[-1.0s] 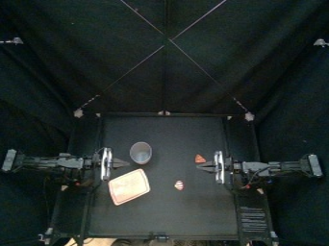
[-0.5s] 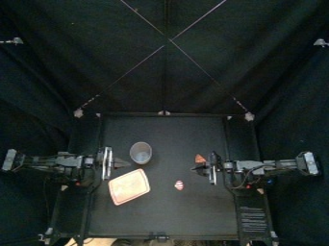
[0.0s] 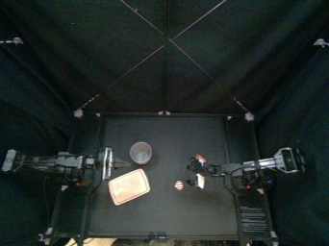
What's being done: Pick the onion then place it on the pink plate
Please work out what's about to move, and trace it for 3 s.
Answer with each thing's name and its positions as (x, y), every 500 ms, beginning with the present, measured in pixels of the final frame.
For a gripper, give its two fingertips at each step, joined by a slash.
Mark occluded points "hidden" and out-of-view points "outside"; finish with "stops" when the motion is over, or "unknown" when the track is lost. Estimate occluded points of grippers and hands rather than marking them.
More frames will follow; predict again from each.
red and white striped onion: (179, 185) (179, 185) (172, 183) (166, 181) stops
right gripper: (186, 181)/(186, 182) (180, 183)/(181, 191) (178, 182)/(179, 189) (174, 181)/(176, 187) (167, 181)/(168, 188) (165, 180)/(166, 188) (164, 179)/(166, 187)

